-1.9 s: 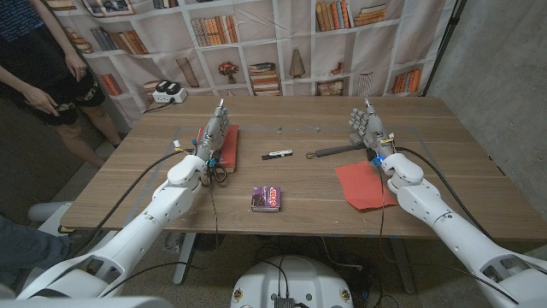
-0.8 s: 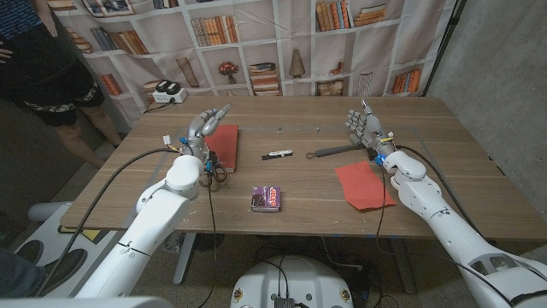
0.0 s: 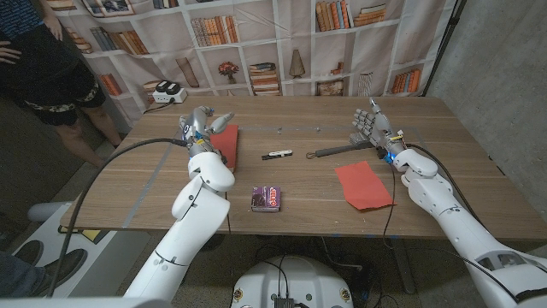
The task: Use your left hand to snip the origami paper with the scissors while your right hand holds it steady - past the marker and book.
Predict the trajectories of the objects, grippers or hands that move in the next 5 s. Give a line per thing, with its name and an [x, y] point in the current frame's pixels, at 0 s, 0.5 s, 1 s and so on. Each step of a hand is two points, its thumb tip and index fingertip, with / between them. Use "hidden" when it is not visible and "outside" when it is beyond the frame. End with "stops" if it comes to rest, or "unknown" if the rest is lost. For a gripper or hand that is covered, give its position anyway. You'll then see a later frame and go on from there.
left robot hand: [233, 114]/[214, 110] [225, 121]/[204, 112] [219, 130]/[202, 119] [212, 139]/[194, 129] [208, 147]/[186, 141] [208, 152]/[183, 149] [209, 155]/[183, 155] [210, 161]/[185, 161] [212, 166]/[187, 166] [213, 169]/[188, 169] [214, 171]/[191, 171]
right robot hand: [371, 98]/[356, 110] [371, 99]/[356, 110] [368, 101]/[353, 112] [365, 102]/[351, 113] [362, 104]/[349, 116] stops
human hand on the right: [49, 30]/[59, 40] [49, 31]/[59, 41] [47, 33]/[56, 43] [43, 37]/[50, 47] [40, 38]/[47, 48] [41, 35]/[48, 45] [43, 32]/[50, 41] [44, 31]/[50, 40] [43, 31]/[50, 40] stops

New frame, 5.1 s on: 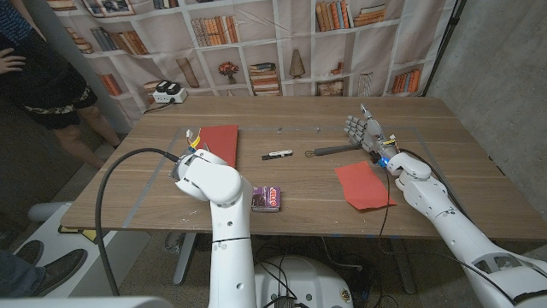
robot's left hand: [210, 168] [209, 170] [205, 171] [209, 170] [212, 171] [213, 171] [212, 173] [210, 174] [209, 174] [211, 175] [215, 179]

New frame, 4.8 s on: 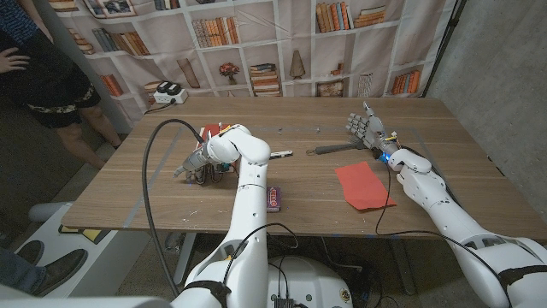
black and orange scissors: [211, 163] [212, 163] [212, 163] [213, 159] [216, 146] [221, 123] [228, 105] [235, 101] [246, 95] [257, 87] [264, 80]
left robot hand: [215, 177]/[198, 178] [215, 178]/[198, 177] [214, 178]/[198, 177] [214, 174]/[198, 173] [216, 161]/[200, 159] [220, 137]/[208, 133] [226, 118]/[218, 112] [234, 116]/[229, 106] [245, 111]/[241, 100] [257, 104]/[253, 94] [267, 97]/[261, 87]
right robot hand: [364, 103]/[350, 115] [365, 103]/[352, 115] [365, 103]/[352, 115] [365, 104]/[352, 116] [366, 104]/[353, 116] [365, 105]/[352, 117] [366, 106]/[353, 118] [368, 106]/[355, 118] [373, 104]/[360, 115] [378, 99]/[366, 109] [381, 95]/[369, 104]
human hand on the left: [18, 48]/[30, 57] [17, 48]/[29, 57] [15, 48]/[28, 57] [13, 47]/[25, 57] [5, 51]/[15, 61] [0, 55]/[9, 64] [0, 57]/[6, 65] [0, 58]/[4, 66] outside outside [0, 52]/[10, 60]
human hand on the right: [44, 33]/[52, 43] [45, 34]/[53, 43] [46, 34]/[54, 44] [46, 35]/[55, 45] [40, 37]/[53, 49] [36, 40]/[50, 51] [34, 41]/[48, 52] [32, 41]/[46, 53] [31, 41]/[45, 52] [31, 39]/[45, 51] [33, 34]/[47, 47]

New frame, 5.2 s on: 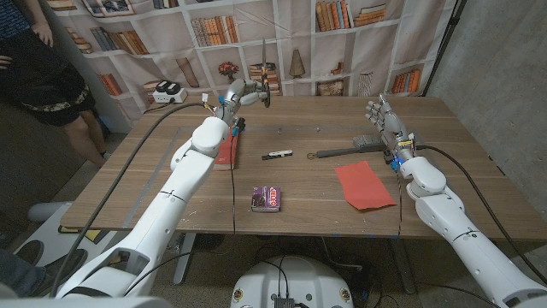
black and orange scissors: [266, 78] [264, 75] [266, 76] [277, 84] [290, 93] [302, 100] [311, 104] [318, 107] [322, 110] [329, 114] [334, 115]
left robot hand: [268, 95]/[263, 86] [266, 92]/[261, 84] [267, 93]/[262, 85] [274, 99]/[272, 89] [283, 106]/[284, 96] [293, 112]/[295, 104] [302, 118]/[306, 110] [309, 122]/[315, 115] [313, 125]/[319, 117] [320, 127]/[325, 120] [323, 127]/[330, 122]
right robot hand: [380, 94]/[369, 102] [380, 92]/[370, 98] [382, 92]/[372, 98] [384, 92]/[375, 100] [388, 96]/[381, 104] [392, 103]/[390, 108] [392, 115]/[395, 113] [385, 129]/[395, 120] [374, 150]/[389, 133] [372, 174]/[388, 149] [369, 190]/[382, 165]
human hand on the right: [33, 31]/[47, 44] [34, 34]/[46, 47] [40, 57]/[35, 62] [15, 9]/[11, 2] stops

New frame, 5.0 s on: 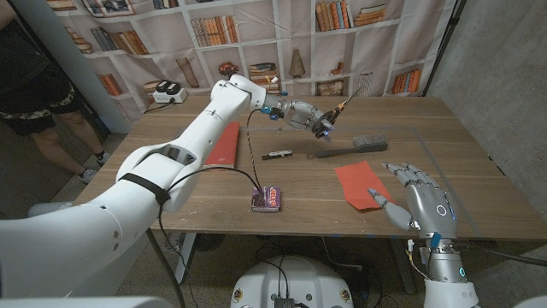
black and orange scissors: [334, 115] [334, 115] [331, 116] [329, 116] [327, 118] [324, 119] [322, 121] [320, 122] [319, 127] [319, 131] [320, 134]
red origami paper: [364, 186] [364, 186] [364, 186] [364, 186] [364, 186] [363, 185] [362, 183] [362, 181] [362, 175] [365, 168] [366, 163]
left robot hand: [323, 127]/[330, 122] [323, 127]/[330, 122] [320, 128]/[327, 123] [319, 129]/[325, 123] [317, 130]/[324, 124] [315, 131]/[321, 126] [313, 132]/[319, 127] [310, 133]/[317, 128] [307, 138]/[314, 133] [306, 140]/[314, 139] [307, 142]/[314, 145]
right robot hand: [369, 189]/[383, 164] [362, 198]/[373, 172] [356, 204]/[362, 179] [354, 210]/[356, 185] [357, 214]/[357, 190] [358, 210]/[358, 192] [360, 205]/[359, 194] [361, 198]/[359, 192] [363, 185]/[361, 178] [374, 169]/[371, 160] [380, 156]/[377, 146]
human hand on the left: outside outside outside outside outside outside outside [66, 126]/[68, 133] [67, 128]/[69, 135] [83, 121]/[82, 127] [77, 127]/[79, 133]

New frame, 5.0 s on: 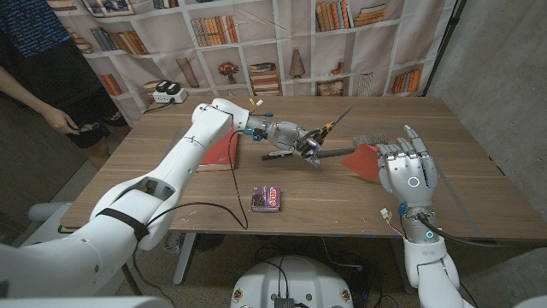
black and orange scissors: [320, 134] [322, 141] [323, 143] [325, 144] [326, 144] [325, 145] [325, 143] [325, 141] [326, 139] [325, 134] [325, 129]
red origami paper: [366, 163] [373, 151] [377, 138] [379, 129] [379, 130] [379, 130] [376, 130] [374, 129] [373, 123] stops
left robot hand: [307, 142]/[314, 145] [308, 146]/[312, 153] [308, 147]/[311, 156] [311, 146]/[312, 159] [313, 144]/[310, 159] [312, 145]/[307, 159] [312, 143]/[306, 159] [312, 141]/[306, 157] [314, 136]/[307, 155] [314, 129]/[308, 151] [313, 121]/[308, 146]
right robot hand: [380, 156]/[377, 146] [387, 143]/[384, 133] [394, 129]/[390, 120] [395, 121]/[392, 112] [394, 121]/[392, 112] [392, 121]/[390, 111] [389, 121]/[387, 111] [387, 119]/[385, 110] [389, 115]/[386, 105] stops

